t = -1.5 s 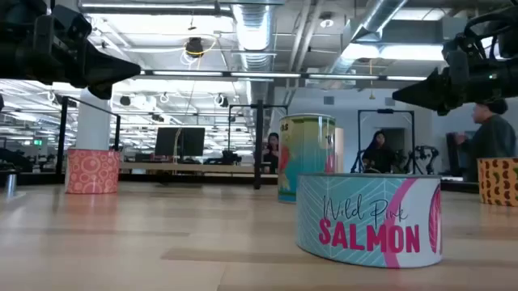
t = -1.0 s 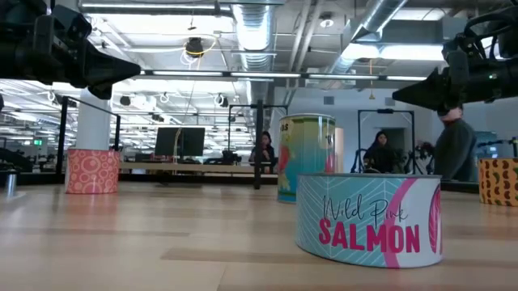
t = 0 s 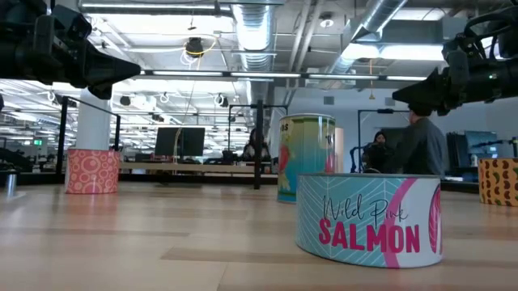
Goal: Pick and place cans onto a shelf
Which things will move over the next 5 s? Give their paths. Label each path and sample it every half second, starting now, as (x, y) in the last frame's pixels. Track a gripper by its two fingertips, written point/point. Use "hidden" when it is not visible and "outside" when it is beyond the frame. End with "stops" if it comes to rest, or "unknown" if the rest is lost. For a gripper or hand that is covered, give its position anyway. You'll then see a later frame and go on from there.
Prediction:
pink can with circle pattern: (92, 171) (92, 171) (92, 171) (92, 171) (92, 171) (92, 171) (93, 171) (149, 139) (161, 139) (149, 144) (142, 149)
robot's left gripper: (139, 71)/(139, 71) (135, 61)/(135, 61) (133, 52)/(133, 52) (152, 81)/(152, 81) (134, 114)/(134, 114) (97, 128)/(94, 126) (97, 162)/(91, 166) (161, 118)/(161, 118) (170, 130)/(170, 130) (149, 136)/(149, 136) (150, 141)/(150, 141)

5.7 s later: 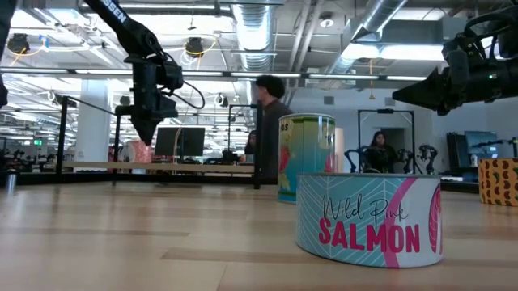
robot's left gripper: (146, 146)/(146, 146) (152, 146)/(153, 146) (149, 145)/(151, 145) (151, 130)/(153, 130) (190, 73)/(190, 73) (201, 49)/(201, 49) (188, 53)/(188, 53) (188, 48)/(188, 48) (188, 44)/(188, 44) (189, 57)/(189, 57) (189, 61)/(189, 61)
robot's right gripper: (393, 98)/(393, 99) (393, 97)/(393, 99) (393, 98)/(393, 99) (393, 97)/(393, 99) (393, 98)/(393, 99) (393, 98)/(393, 99) (393, 97)/(393, 99) (392, 90)/(393, 91) (385, 70)/(385, 70) (342, 97)/(342, 97) (321, 132)/(321, 132)

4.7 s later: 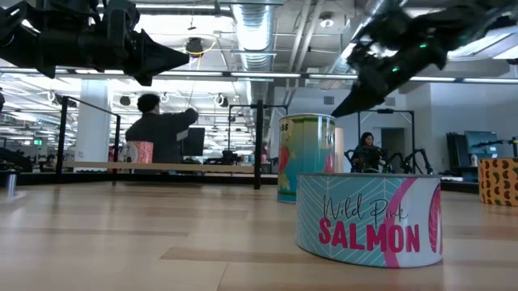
yellow carrots can: hidden hidden hidden hidden (321, 146) (290, 95) (256, 104) (223, 132) (189, 159) stops
robot's left gripper: (189, 59)/(189, 59) (189, 61)/(189, 61) (189, 62)/(189, 62) (189, 63)/(189, 63) (189, 63)/(189, 63) (189, 63)/(189, 63) (189, 63)/(189, 63) (189, 65)/(189, 65) (189, 67)/(189, 67) (186, 70)/(186, 70) (201, 88)/(201, 88)
robot's right gripper: (331, 116)/(331, 116) (316, 136)/(316, 135) (319, 139)/(318, 136) (316, 151)/(315, 148) (319, 138)/(319, 138) (301, 62)/(301, 62) (222, 91)/(222, 91) (196, 124)/(196, 124) (197, 104)/(196, 103) (261, 67)/(260, 67) (290, 66)/(290, 66)

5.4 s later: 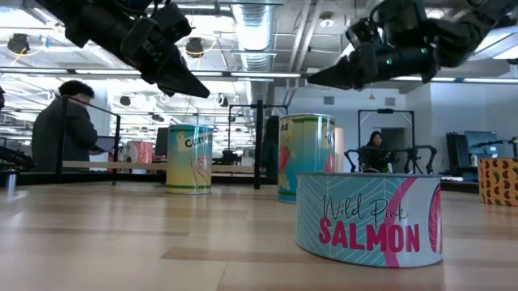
yellow carrots can: (189, 159) (189, 159) (189, 159) (190, 157) (191, 154) (182, 133) (170, 135) (170, 142) (173, 145) stops
robot's left gripper: (207, 94)/(207, 94) (203, 94)/(203, 94) (194, 101)/(192, 99) (203, 131)/(201, 133) (188, 120)/(187, 120) (179, 86)/(179, 86) (168, 117)/(168, 117) (174, 128)/(174, 128) (177, 125)/(177, 126) (181, 106)/(181, 106) (212, 75)/(212, 75)
robot's right gripper: (309, 79)/(309, 79) (332, 79)/(332, 79) (333, 80)/(333, 81) (333, 81)/(333, 81) (333, 82)/(333, 82) (333, 82)/(333, 82) (333, 82)/(333, 82) (333, 82)/(333, 82) (333, 82)/(333, 82) (333, 82)/(333, 82) (314, 58)/(314, 58)

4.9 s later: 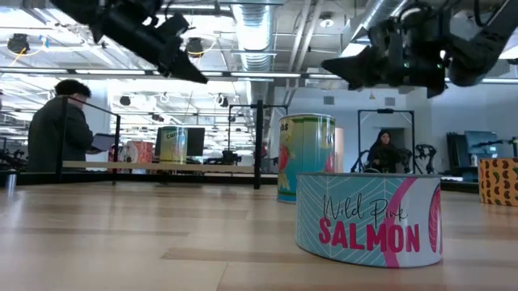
blue tomatoes can: (307, 158) (307, 158) (303, 158) (287, 156) (270, 154) (221, 157) (190, 159) stops
robot's left gripper: (209, 80)/(209, 79) (210, 76)/(210, 76) (208, 81)/(208, 81) (207, 81)/(207, 81) (207, 84)/(207, 84) (205, 88)/(205, 88) (204, 92)/(204, 92) (204, 92)/(204, 92) (204, 82)/(204, 82) (198, 104)/(198, 102) (202, 131)/(202, 131)
robot's right gripper: (321, 61)/(321, 61) (318, 66)/(315, 68) (344, 66)/(328, 72) (331, 128)/(316, 126) (275, 114)/(274, 114) (201, 118)/(201, 118) (189, 127)/(190, 127) (228, 81)/(227, 81) (269, 75)/(269, 75) (300, 99)/(300, 99) (301, 103)/(301, 103)

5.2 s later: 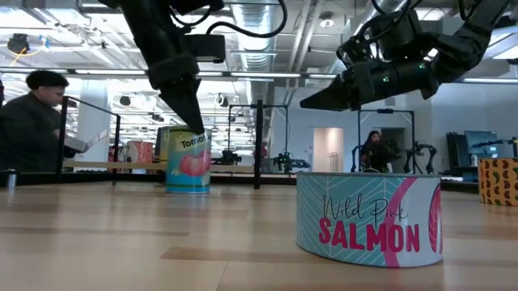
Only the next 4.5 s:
blue tomatoes can: (189, 159) (195, 148) (202, 137) (207, 135) (207, 142) (206, 142) (206, 142) (206, 145) stops
robot's left gripper: (198, 134)/(198, 136) (198, 104)/(198, 104) (203, 104)/(203, 104) (211, 120)/(211, 120) (206, 124)/(206, 124) (207, 124)/(207, 124) (208, 124)/(208, 124) (207, 129)/(207, 129) (209, 126)/(209, 126) (209, 124)/(209, 125)

